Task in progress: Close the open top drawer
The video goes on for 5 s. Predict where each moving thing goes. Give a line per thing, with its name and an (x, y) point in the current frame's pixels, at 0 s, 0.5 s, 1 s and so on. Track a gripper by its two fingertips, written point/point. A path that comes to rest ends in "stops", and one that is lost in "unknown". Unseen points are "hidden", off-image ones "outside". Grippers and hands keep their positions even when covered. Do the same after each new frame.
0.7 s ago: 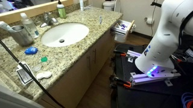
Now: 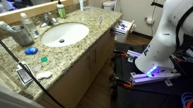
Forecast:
white drawer with wooden front: (123, 28) (123, 28) (123, 28) (123, 28) (123, 28) (123, 28) (123, 28) (123, 28) (122, 28) (119, 28) (116, 27)
black robot gripper: outside outside outside outside (119, 8)/(127, 5) (125, 12)/(133, 8) (130, 15)/(138, 11) (135, 18)/(143, 15) (134, 22)/(142, 21) (129, 24)/(137, 23) (125, 23)/(132, 24)

